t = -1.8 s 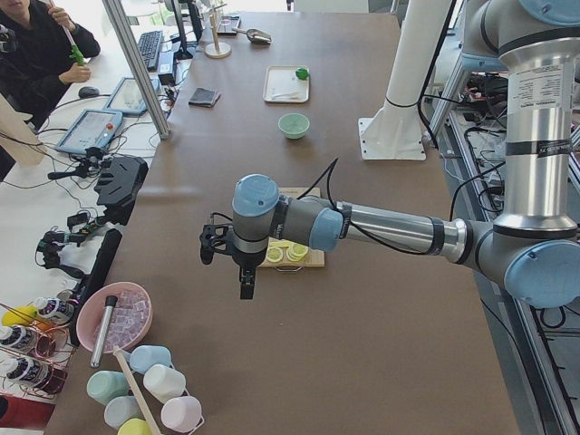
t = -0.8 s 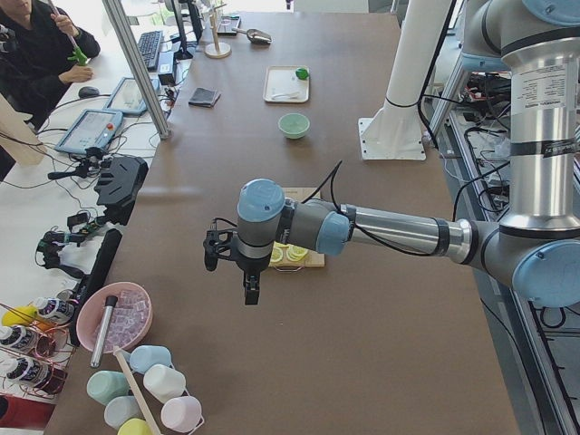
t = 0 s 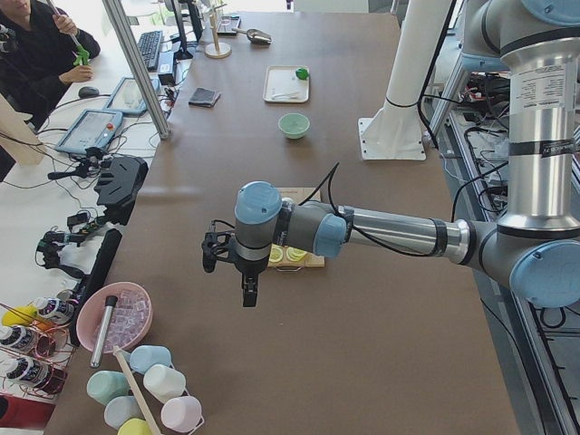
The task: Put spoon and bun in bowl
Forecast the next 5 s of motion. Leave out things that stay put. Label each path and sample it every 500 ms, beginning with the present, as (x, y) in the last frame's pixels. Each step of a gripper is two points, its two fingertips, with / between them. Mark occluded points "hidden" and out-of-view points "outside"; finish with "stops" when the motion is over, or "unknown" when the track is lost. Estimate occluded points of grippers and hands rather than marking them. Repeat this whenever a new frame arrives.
left gripper: (249, 306)/(249, 301) (250, 307)/(250, 301) (245, 302)/(245, 296) (231, 282)/(232, 276) (224, 249)/(226, 244) (226, 232)/(228, 227) (229, 227)/(230, 222) (230, 225)/(232, 221) (233, 219)/(235, 214) (236, 212)/(237, 208) (238, 206)/(239, 201)
right gripper: outside outside outside (275, 16)/(275, 13) (268, 34)/(268, 31) (273, 61)/(273, 57) (277, 81)/(277, 77) (281, 97)/(281, 93) (280, 95)/(280, 92) stops

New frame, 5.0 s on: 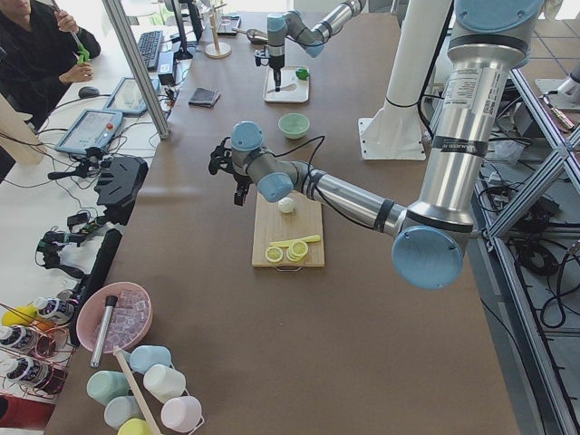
white spoon: (284, 88) (281, 86) (278, 84) (281, 88) (284, 93) (286, 98) hidden hidden hidden (286, 128) (286, 128)
white bun: (286, 205) (286, 205) (286, 204) (284, 194) (282, 185) (279, 175) (271, 156) (273, 142) (281, 131) (289, 120) (290, 115)
left gripper: (238, 206)/(239, 201) (258, 205)/(259, 200) (276, 204)/(278, 198) (275, 196)/(277, 190) (274, 188)/(276, 181) (273, 179)/(275, 173) (266, 159)/(268, 153) (269, 144)/(271, 139) (279, 132)/(280, 127) (288, 120)/(289, 115) (291, 115)/(292, 111)
right gripper: (277, 92)/(277, 89) (274, 89)/(274, 86) (271, 86)/(271, 84) (274, 91)/(274, 89) (277, 96)/(277, 94) (280, 101)/(280, 99) (282, 118)/(282, 115) (279, 116)/(279, 112) (274, 100)/(274, 97) (268, 85)/(268, 81) (267, 74)/(267, 70)

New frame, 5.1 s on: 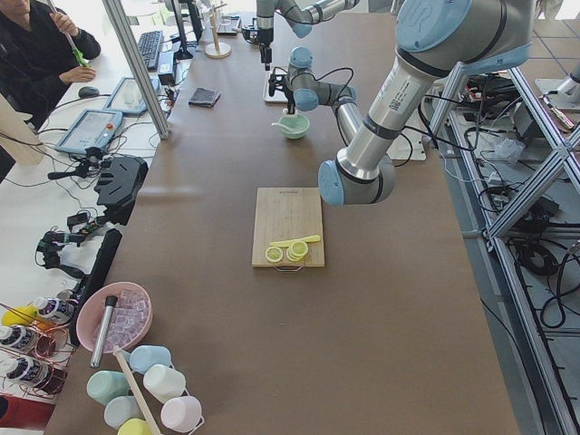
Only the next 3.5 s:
left gripper: (291, 114)/(292, 110) (288, 119)/(290, 114) (286, 123)/(287, 118) (273, 141)/(275, 136) (250, 174)/(252, 169) (233, 210)/(234, 204) (232, 254)/(233, 249) (231, 296)/(232, 291)
right gripper: (267, 71)/(267, 67) (266, 66)/(266, 63) (264, 62)/(264, 58) (266, 52)/(266, 49) (269, 37)/(269, 34) (273, 24)/(273, 22) (278, 18)/(278, 15) (282, 12)/(282, 9)

